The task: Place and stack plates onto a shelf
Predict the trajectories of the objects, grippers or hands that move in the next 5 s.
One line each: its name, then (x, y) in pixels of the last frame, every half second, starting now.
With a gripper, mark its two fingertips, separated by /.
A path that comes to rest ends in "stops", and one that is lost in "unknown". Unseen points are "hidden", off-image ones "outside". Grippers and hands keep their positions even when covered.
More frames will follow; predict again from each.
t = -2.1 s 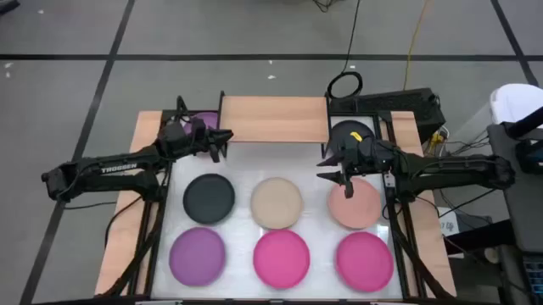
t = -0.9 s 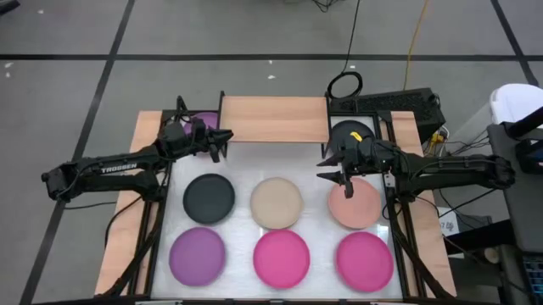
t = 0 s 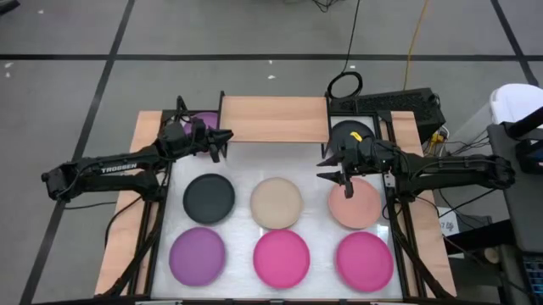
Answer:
robot's right gripper: (317, 174)/(316, 166) (317, 174)/(316, 166) (317, 174)/(316, 166) (317, 173)/(316, 165) (344, 173)/(339, 163) (381, 166)/(376, 156) (365, 166)/(360, 156) (342, 183)/(343, 176) (338, 209)/(339, 203) (332, 218)/(333, 212) (334, 216)/(335, 211)

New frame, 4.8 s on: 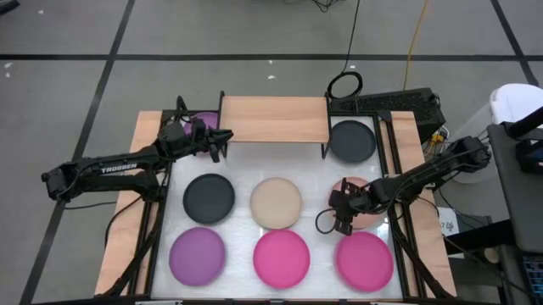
peach plate: (355, 202) (346, 192) (342, 189) (337, 191) (328, 187) (325, 176) (320, 162) (305, 127) (300, 110) stops
robot's right gripper: (334, 215)/(335, 210) (335, 216)/(336, 211) (334, 213)/(334, 213) (333, 212)/(333, 212) (331, 205)/(331, 205) (330, 197)/(330, 197) (326, 190)/(326, 190) (308, 153)/(308, 153) (297, 129)/(297, 129) (301, 132)/(301, 132) (301, 137)/(301, 136)

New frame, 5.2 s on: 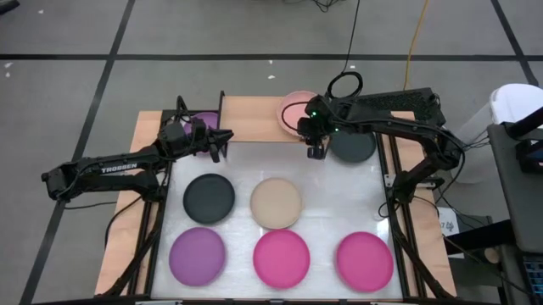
robot's left gripper: (232, 132)/(233, 134) (217, 119)/(216, 123) (212, 121)/(211, 125) (214, 123)/(212, 128) (233, 142)/(232, 146) (240, 178)/(241, 182) (242, 191)/(243, 195) (244, 189)/(245, 193) (235, 199)/(238, 209) (227, 203)/(232, 212) (226, 205)/(228, 209)
robot's right gripper: (301, 140)/(301, 135) (302, 135)/(304, 121) (302, 133)/(304, 119) (302, 133)/(304, 119) (302, 133)/(305, 119) (303, 146)/(304, 132) (311, 158)/(310, 143) (318, 162)/(316, 148) (319, 169)/(316, 154) stops

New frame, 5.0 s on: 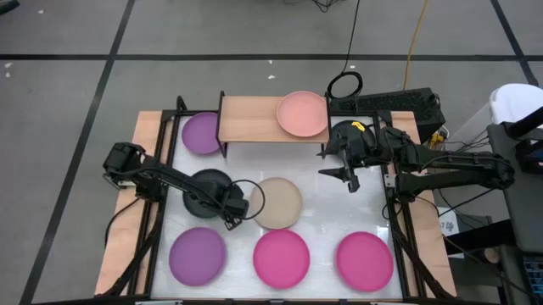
dark grey plate: (208, 194) (230, 180) (252, 165) (279, 136) (305, 107) (303, 109) (302, 111) stops
robot's left gripper: (226, 205)/(228, 209) (228, 207)/(228, 207) (254, 187)/(254, 187) (286, 134)/(286, 134) (295, 131)/(295, 131) (296, 132)/(295, 133) (294, 125)/(292, 133) (282, 120)/(283, 133) (259, 142)/(260, 156) (251, 181)/(251, 195) (250, 185)/(249, 198)
robot's right gripper: (319, 171)/(316, 156) (319, 170)/(316, 156) (321, 170)/(318, 155) (332, 167)/(328, 151) (337, 166)/(333, 149) (336, 166)/(333, 150) (336, 166)/(333, 150) (336, 167)/(332, 151) (334, 169)/(331, 154) (330, 170)/(329, 156) (321, 175)/(320, 161)

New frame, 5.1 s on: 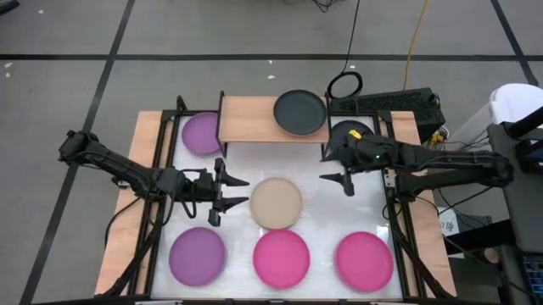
dark grey plate: (352, 141) (352, 141) (352, 141) (352, 140) (353, 139) (355, 135) (356, 118) (344, 99) (324, 85) (311, 95) (302, 106)
robot's right gripper: (319, 176)/(319, 162) (329, 175)/(332, 163) (342, 166)/(348, 156) (343, 158)/(349, 149) (347, 161)/(352, 154) (346, 154)/(346, 154) (347, 132)/(347, 132) (343, 114)/(343, 114) (321, 108)/(321, 108) (299, 126)/(299, 126) (299, 125)/(300, 123)

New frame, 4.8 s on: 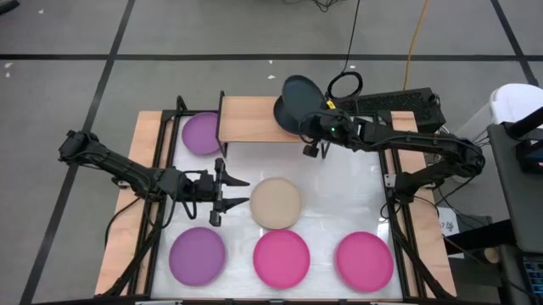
dark grey plate: (304, 101) (300, 111) (300, 111) (300, 111) (300, 111) (300, 111) (300, 111) (300, 111) (302, 110) stops
purple plate: (204, 133) (204, 133) (204, 133) (204, 133) (204, 133) (204, 133) (204, 133) (204, 133) (204, 133) (199, 138) (206, 163)
robot's left gripper: (250, 185)/(249, 199) (250, 185)/(249, 199) (250, 187)/(249, 200) (250, 185)/(251, 197) (236, 169)/(240, 179) (203, 159)/(210, 167) (201, 153)/(208, 160) (205, 151)/(209, 160) (205, 149)/(209, 157) (207, 159)/(208, 159) (212, 180)/(212, 180)
robot's right gripper: (301, 123)/(301, 123) (298, 129)/(299, 125) (293, 156)/(293, 148) (302, 212)/(300, 203) (309, 233)/(307, 224) stops

